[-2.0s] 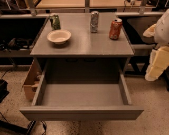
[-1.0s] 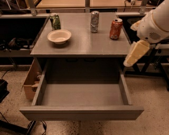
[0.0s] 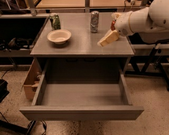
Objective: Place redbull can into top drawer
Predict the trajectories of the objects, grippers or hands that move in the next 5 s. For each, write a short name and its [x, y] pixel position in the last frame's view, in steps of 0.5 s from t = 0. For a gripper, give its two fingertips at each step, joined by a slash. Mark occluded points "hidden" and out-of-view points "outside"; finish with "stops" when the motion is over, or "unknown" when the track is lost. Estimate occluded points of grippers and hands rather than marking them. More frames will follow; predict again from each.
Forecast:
robot gripper: [99, 45]/[112, 15] [97, 41]/[111, 13] [94, 38]/[110, 11] [89, 30]/[109, 9] [85, 22]/[108, 6] [82, 17]/[107, 5] [81, 15]/[106, 7] [83, 15]/[109, 7] [83, 17]/[109, 10] [84, 19]/[107, 13] [87, 18]/[101, 14]

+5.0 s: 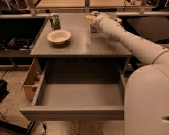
silver Red Bull can: [94, 22] [94, 22] [93, 21] [95, 19] [104, 14] [104, 17] [104, 20] [101, 37] [99, 54] [96, 56] [88, 61]
robot gripper: [87, 18]/[101, 14] [89, 17]/[100, 14] [89, 16]/[99, 13] [90, 14]/[101, 10] [98, 11]/[109, 4] [98, 14]/[110, 5] [99, 17]/[111, 6] [98, 34]/[107, 24] [97, 52]/[102, 41] [93, 54]/[98, 43] [85, 60]/[89, 49]

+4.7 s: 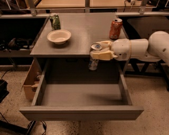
silver Red Bull can: [95, 56] [84, 63] [74, 70] [67, 78] [65, 85] [65, 85] [66, 86] [66, 88] stops
robot gripper: [92, 55]/[97, 44] [81, 62]/[85, 52] [70, 70]/[73, 60] [62, 77]/[65, 68] [60, 84]/[63, 75] [60, 84]/[63, 75] [60, 87]/[62, 76] [61, 91]/[62, 75] [63, 96]/[66, 70] [64, 91]/[65, 64] [61, 73]/[61, 45]

